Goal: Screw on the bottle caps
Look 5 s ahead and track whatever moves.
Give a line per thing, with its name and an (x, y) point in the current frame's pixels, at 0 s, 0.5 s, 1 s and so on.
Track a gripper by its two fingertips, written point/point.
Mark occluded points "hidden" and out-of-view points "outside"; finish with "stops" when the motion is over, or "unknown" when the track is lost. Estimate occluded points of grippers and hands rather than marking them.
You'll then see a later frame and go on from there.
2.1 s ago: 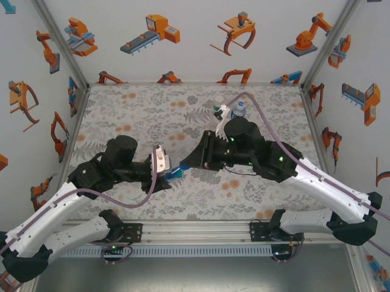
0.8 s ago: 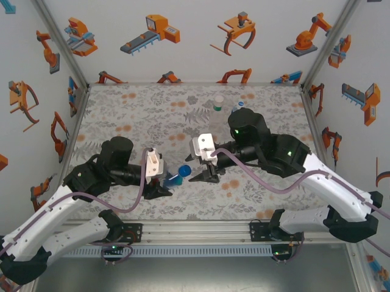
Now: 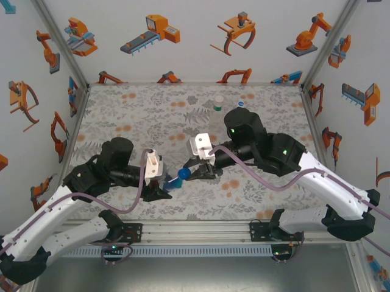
clear bottle with blue label: (172, 183) (171, 176) (172, 172) (172, 178) (170, 183) (169, 184) (170, 182) (172, 176) (174, 181) stops
blue bottle cap: (184, 173) (183, 166) (185, 162) (185, 169) (182, 173) (182, 175) (183, 172) (185, 167) (186, 171) (186, 174) (187, 171)
robot's left gripper: (177, 178)/(175, 192) (175, 171)/(176, 185) (176, 167)/(177, 181) (177, 174)/(177, 188) (175, 178)/(174, 192) (175, 180)/(173, 194) (173, 177)/(173, 191) (176, 171)/(177, 185) (179, 176)/(178, 190) stops
robot's right gripper: (181, 176)/(179, 165) (182, 151)/(188, 151) (186, 145)/(193, 147) (185, 158)/(188, 143) (182, 179)/(178, 162) (178, 176)/(176, 166) (176, 157)/(178, 152) (182, 145)/(190, 144) (182, 174)/(182, 157) (181, 175)/(180, 164) (180, 163)/(184, 157)

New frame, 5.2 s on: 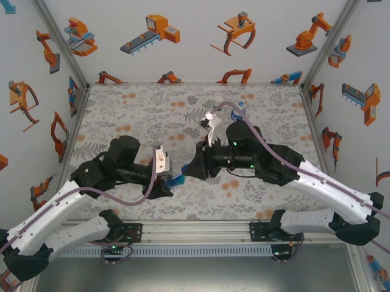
clear bottle with blue label: (174, 179) (182, 169) (210, 141) (218, 128) stops
blue bottle cap: (187, 170) (194, 157) (214, 131) (220, 119) stops
robot's left gripper: (178, 176)/(178, 189) (172, 162)/(176, 187) (160, 156)/(173, 176) (157, 157)/(171, 175) (156, 157)/(171, 175) (153, 153)/(170, 169) (141, 149)/(160, 160) (123, 143)/(144, 148) (119, 138)/(139, 140) (115, 137)/(134, 137) (112, 136)/(132, 135)
robot's right gripper: (182, 158)/(187, 154) (187, 144)/(194, 141) (210, 119)/(218, 117) (214, 108)/(221, 106) (211, 108)/(223, 105) (218, 101)/(234, 97) (245, 127)/(269, 125) (259, 140)/(281, 141) (263, 137)/(284, 139) stops

